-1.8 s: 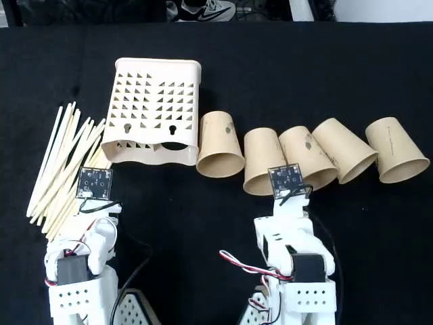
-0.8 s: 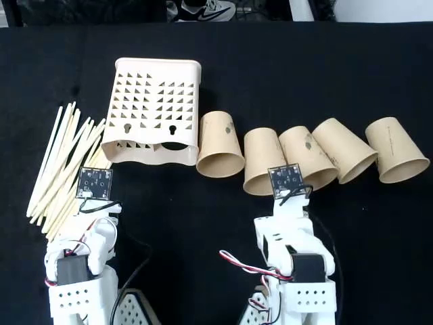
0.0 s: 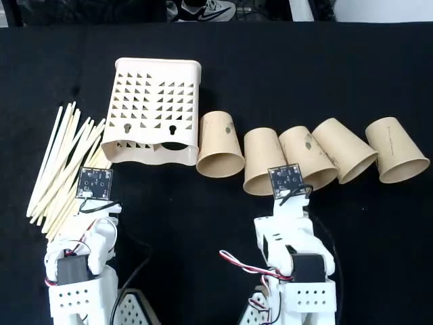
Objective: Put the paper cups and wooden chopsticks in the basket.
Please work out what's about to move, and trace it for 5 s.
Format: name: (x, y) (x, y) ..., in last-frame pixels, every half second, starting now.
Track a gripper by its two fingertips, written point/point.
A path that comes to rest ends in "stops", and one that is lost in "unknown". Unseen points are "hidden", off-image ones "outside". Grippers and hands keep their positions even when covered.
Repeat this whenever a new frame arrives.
beige plastic basket: (153, 112) (153, 112) (153, 112) (153, 112) (157, 108) (157, 110) (151, 120) (150, 122) (149, 121) (149, 118) (147, 116)
brown paper cup: (220, 146) (220, 146) (220, 146) (220, 146) (223, 146) (226, 146) (229, 146) stops
brown paper cup: (266, 162) (266, 162) (266, 162) (266, 162) (268, 163) (270, 164) (275, 164) stops
left gripper: (103, 218)/(96, 218) (104, 218)/(96, 218) (95, 167)/(76, 171) (120, 165)/(89, 160) (115, 147)/(95, 147) (113, 131)/(99, 135) (116, 117)/(100, 123) (128, 147)/(105, 142) (140, 179)/(110, 163) (138, 175)/(110, 164) (126, 166)/(104, 159)

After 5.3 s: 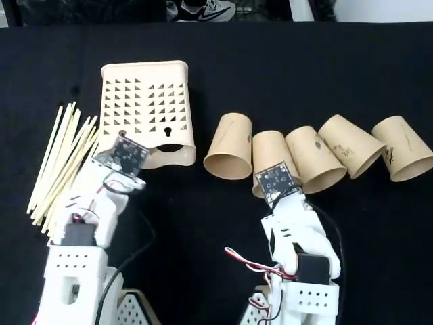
beige plastic basket: (146, 115) (146, 114) (146, 112) (149, 110) (155, 103) (155, 93) (154, 91) stops
left gripper: (119, 161)/(100, 156) (116, 155)/(100, 151) (112, 149)/(100, 147) (109, 133)/(98, 132) (109, 106)/(100, 106) (107, 96)/(96, 97) (96, 112)/(80, 113) (85, 128)/(63, 129) (91, 159)/(68, 161) (102, 193)/(78, 196) (109, 213)/(84, 217)
right gripper: (284, 209)/(291, 205) (284, 209)/(291, 205) (284, 209)/(291, 205) (284, 209)/(291, 205) (284, 209)/(291, 205) (285, 210)/(294, 205) (288, 214)/(300, 206) (290, 217)/(307, 207) (272, 200)/(289, 186) (248, 178)/(265, 160) (236, 158)/(251, 143)

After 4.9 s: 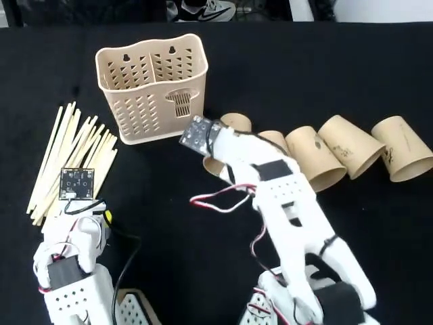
beige plastic basket: (154, 89) (154, 89) (154, 89) (154, 89) (154, 89) (154, 89) (152, 88) (153, 89) (148, 95) (151, 104) (172, 132)
brown paper cup: (229, 147) (228, 136) (224, 115) (203, 64) (180, 40) (177, 51) (176, 62) (176, 64) (173, 72) (175, 83) (194, 108)
right gripper: (235, 161)/(252, 144) (240, 142)/(248, 135) (241, 106)/(248, 102) (226, 53)/(234, 50) (205, 39)/(212, 35) (200, 49)/(207, 46) (196, 49)/(215, 43) (193, 62)/(211, 59) (191, 72)/(204, 69) (199, 79)/(208, 76) (217, 97)/(227, 94)

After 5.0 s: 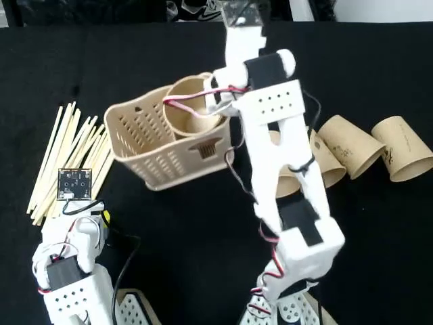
beige plastic basket: (172, 132) (179, 150) stops
brown paper cup: (194, 108) (204, 128) stops
brown paper cup: (275, 165) (275, 165) hidden (275, 165) (273, 165) (272, 167) (268, 174) (264, 148) (260, 121) (214, 104) (201, 110)
right gripper: (217, 97)/(227, 94) (221, 123)/(238, 116) (221, 131)/(252, 112) (277, 190)/(306, 163) (281, 191)/(300, 170) (281, 188)/(293, 170) (286, 177)/(294, 168) (287, 145)/(295, 139) (288, 113)/(297, 109) (241, 94)/(250, 90) (224, 105)/(236, 99)

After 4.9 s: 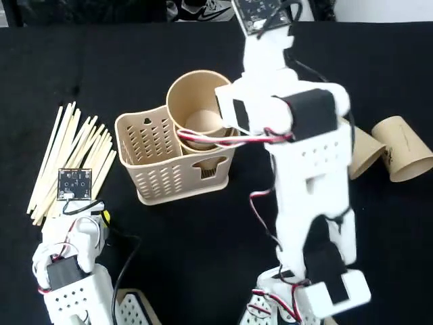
brown paper cup: (201, 106) (204, 125) stops
brown paper cup: hidden hidden (309, 160) (306, 161) (301, 164) (289, 168) (268, 150) (248, 132) (204, 112) (204, 122) (204, 122)
right gripper: (224, 103)/(233, 100) (223, 111)/(248, 97) (318, 169)/(341, 146) (313, 180)/(336, 156) (310, 179)/(326, 157) (303, 172)/(312, 164) (290, 144)/(300, 138) (277, 116)/(288, 112) (225, 107)/(238, 102) (238, 117)/(265, 107) (322, 135)/(354, 126)

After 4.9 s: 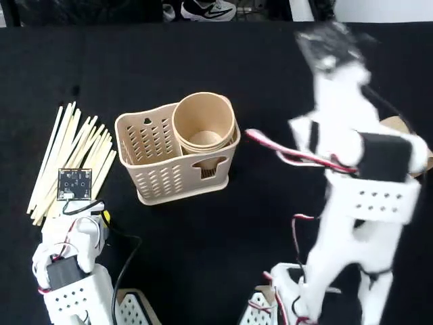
brown paper cup: hidden hidden (352, 145) (360, 138) (342, 105) (280, 74) (239, 80) (224, 98) (215, 110) (204, 119) (204, 120)
right gripper: (318, 131)/(350, 122) (337, 150)/(369, 141) (354, 163)/(382, 156) (361, 152)/(379, 148) (339, 132)/(357, 126) (294, 109)/(312, 99) (271, 109)/(284, 99) (255, 122)/(268, 111) (240, 125)/(255, 109) (241, 129)/(259, 110) (337, 152)/(365, 138)

